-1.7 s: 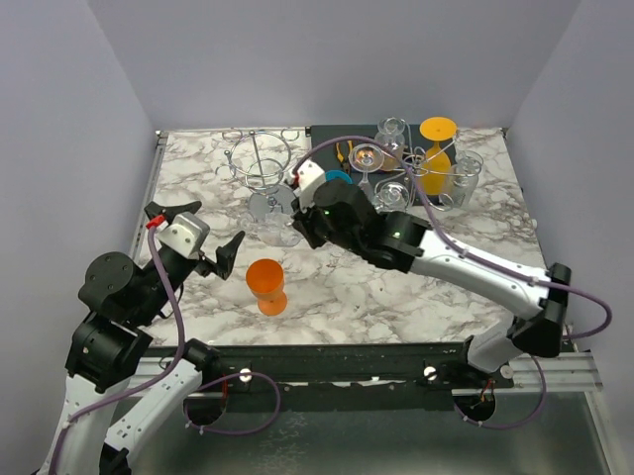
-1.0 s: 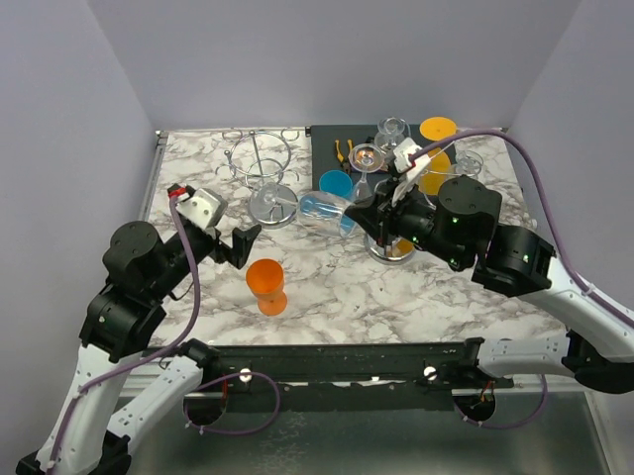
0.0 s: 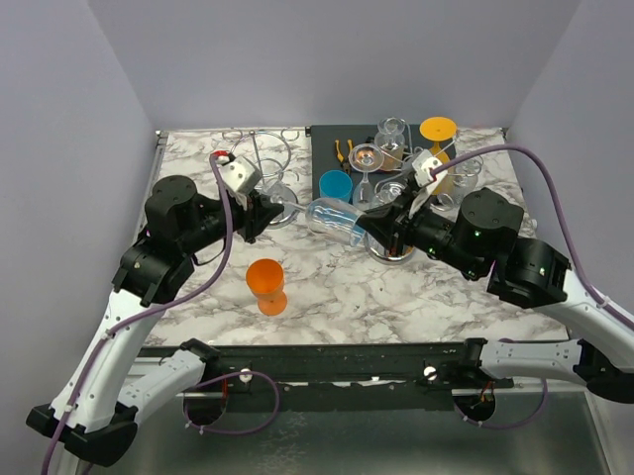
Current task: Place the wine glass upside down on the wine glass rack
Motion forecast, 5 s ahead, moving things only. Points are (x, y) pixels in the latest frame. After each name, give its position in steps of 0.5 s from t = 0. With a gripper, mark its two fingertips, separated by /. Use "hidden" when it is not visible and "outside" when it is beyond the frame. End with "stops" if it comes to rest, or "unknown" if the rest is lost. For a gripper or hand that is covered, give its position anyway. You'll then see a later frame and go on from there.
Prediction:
clear wine glass: (326, 217) (322, 225) (313, 233) (300, 243) (295, 246) (294, 246) (303, 247) (355, 228) (401, 218) (424, 228) (446, 238)
robot's left gripper: (280, 201)/(283, 205) (280, 186)/(281, 188) (274, 178)/(275, 181) (282, 196)/(283, 198) (283, 203)/(284, 205) (284, 208)/(285, 210) (282, 198)/(286, 221) (267, 176)/(288, 223) (255, 162)/(286, 204) (254, 166)/(286, 207) (256, 170)/(287, 212)
robot's right gripper: (357, 216)/(357, 216) (351, 242)/(369, 222) (364, 263)/(390, 237) (345, 250)/(372, 221) (300, 276)/(316, 243) (285, 278)/(296, 252) (287, 276)/(299, 251) (337, 252)/(358, 231) (397, 242)/(425, 231) (423, 244)/(453, 241) (436, 241)/(466, 246)

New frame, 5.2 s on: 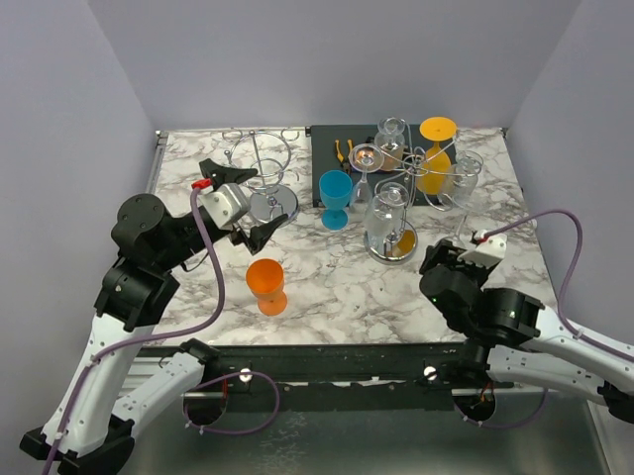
clear wine glass: (457, 242) (462, 238) (471, 237) (475, 231) (466, 224) (455, 217) (397, 234) (339, 230) (417, 60) (480, 51) (551, 90)
robot's left gripper: (259, 171)/(288, 213) (265, 172)/(292, 214) (267, 173)/(293, 215) (267, 174)/(293, 216) (268, 175)/(293, 218) (276, 176)/(299, 219) (275, 169)/(299, 213) (268, 169)/(294, 215) (270, 168)/(296, 214) (263, 170)/(290, 217) (263, 170)/(290, 217)
robot's right gripper: (435, 246)/(464, 255) (440, 242)/(469, 255) (453, 239)/(481, 254) (446, 229)/(476, 243) (440, 241)/(472, 242) (423, 220)/(460, 216) (377, 251)/(417, 227) (332, 252)/(372, 210) (363, 81)/(405, 65) (464, 53)/(501, 48) (515, 113)/(548, 117)

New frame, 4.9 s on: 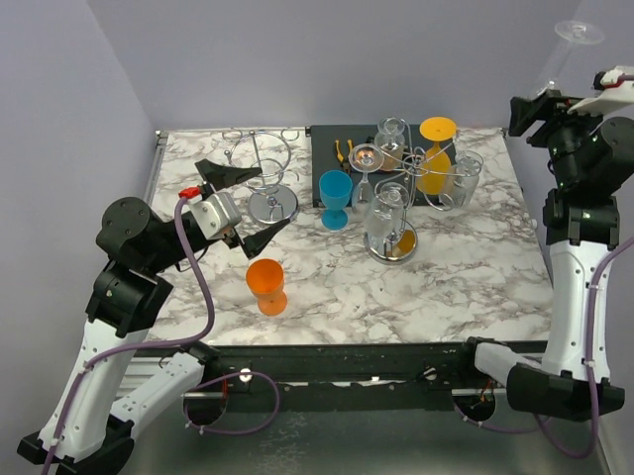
clear wine glass: (550, 79) (549, 136) (523, 187) (498, 206) (465, 217) (456, 217) (450, 211) (443, 211) (436, 214) (435, 219) (440, 224)
robot's left gripper: (263, 170)/(290, 217) (265, 174)/(291, 221) (266, 175)/(291, 222) (266, 177)/(291, 224) (265, 178)/(291, 225) (269, 177)/(294, 223) (272, 174)/(296, 220) (274, 173)/(298, 218) stops
robot's right gripper: (517, 98)/(552, 102) (521, 147)/(557, 153) (495, 198)/(526, 204) (474, 221)/(503, 223) (447, 232)/(470, 228) (438, 232)/(461, 225) (434, 224)/(455, 214) (426, 226)/(444, 214) (419, 232)/(436, 216) (420, 238)/(437, 219) (424, 240)/(444, 224)

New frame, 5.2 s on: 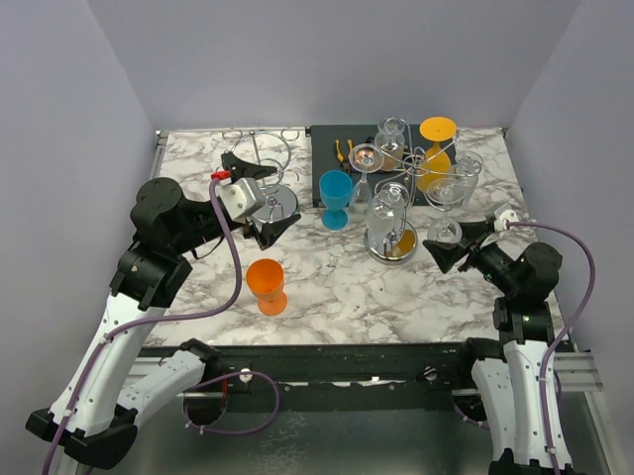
clear wine glass: (444, 224) (440, 222) (437, 221) (433, 220) stops
blue plastic wine glass: (335, 198) (335, 198) (335, 198) (335, 198) (335, 198) (335, 198) (335, 198) (334, 200) (327, 210) (309, 206) (289, 200)
robot's left gripper: (278, 170)/(301, 214) (278, 169)/(301, 214) (278, 168)/(301, 213) (277, 167)/(301, 211) (289, 183)/(309, 221) (317, 196)/(318, 231) (335, 188)/(332, 216) (333, 194)/(330, 215) (328, 217)/(327, 224) (319, 229)/(319, 229) (291, 230)/(291, 230)
robot's right gripper: (428, 238)/(449, 224) (429, 239)/(451, 227) (424, 241)/(451, 227) (426, 240)/(454, 225) (442, 237)/(475, 215) (450, 219)/(480, 195) (453, 213)/(482, 188) (452, 209)/(479, 185) (448, 205)/(469, 185) (446, 196)/(463, 180) (418, 144)/(430, 128)

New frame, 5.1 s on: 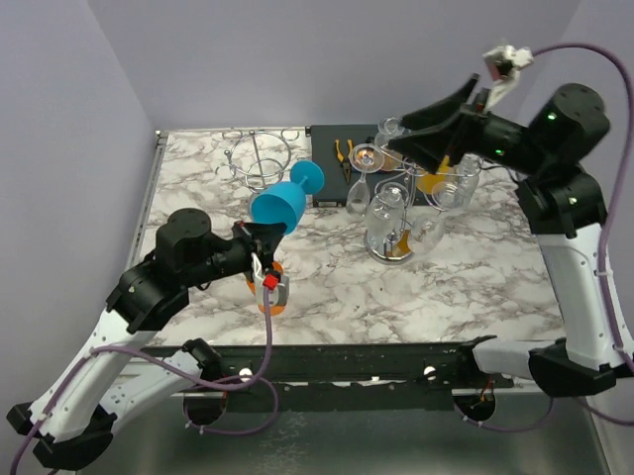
blue plastic wine glass: (286, 199) (263, 179) (250, 171) (246, 173) (265, 176) (301, 173) (318, 178) (312, 182) (295, 176) (260, 155) (229, 168)
robot's left gripper: (287, 229)/(287, 229) (262, 206)/(262, 206) (259, 203)/(259, 203) (255, 203)/(255, 203) (263, 193)/(265, 228) (229, 141)/(268, 187) (232, 141)/(273, 180) (270, 153)/(272, 156) (250, 142)/(251, 142) (228, 126)/(228, 127) (163, 124)/(164, 124)
robot's right gripper: (390, 140)/(401, 120) (275, 153)/(295, 128) (239, 185)/(259, 160) (257, 176)/(265, 167) (277, 173)/(277, 173) (328, 164)/(328, 164) (352, 169)/(352, 169) (350, 175)/(350, 175) (330, 224)/(363, 183) (316, 223)/(348, 185) (320, 206)/(356, 176)

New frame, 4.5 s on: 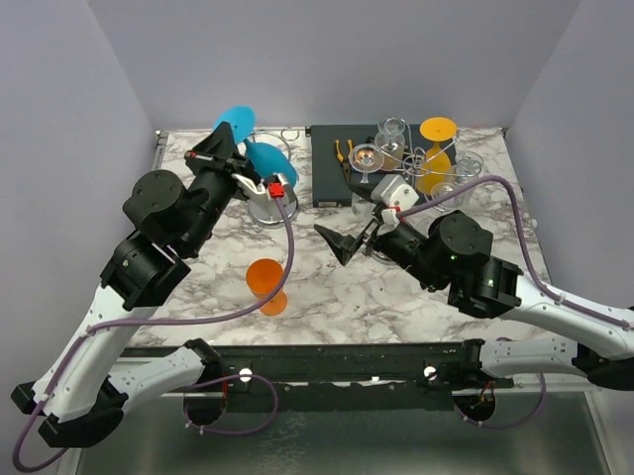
blue plastic wine glass: (260, 154) (229, 168) (198, 181) (209, 184) (223, 187) (227, 189) (218, 194) (226, 202) stops
robot's left gripper: (229, 126)/(229, 127) (165, 123)/(165, 124) (168, 149)/(169, 150) (194, 159)/(194, 159) (210, 156)/(210, 157) (218, 155)/(218, 156) (207, 161)/(207, 162) (216, 178)/(216, 178) (227, 172)/(227, 172) (227, 167)/(227, 170) (224, 167)/(223, 170)
robot's right gripper: (316, 223)/(348, 185) (320, 206)/(356, 176) (327, 209)/(364, 181) (333, 214)/(369, 187) (336, 212)/(373, 186) (336, 212)/(373, 186) (336, 212)/(373, 186) (335, 213)/(372, 187) (339, 213)/(376, 187) stops

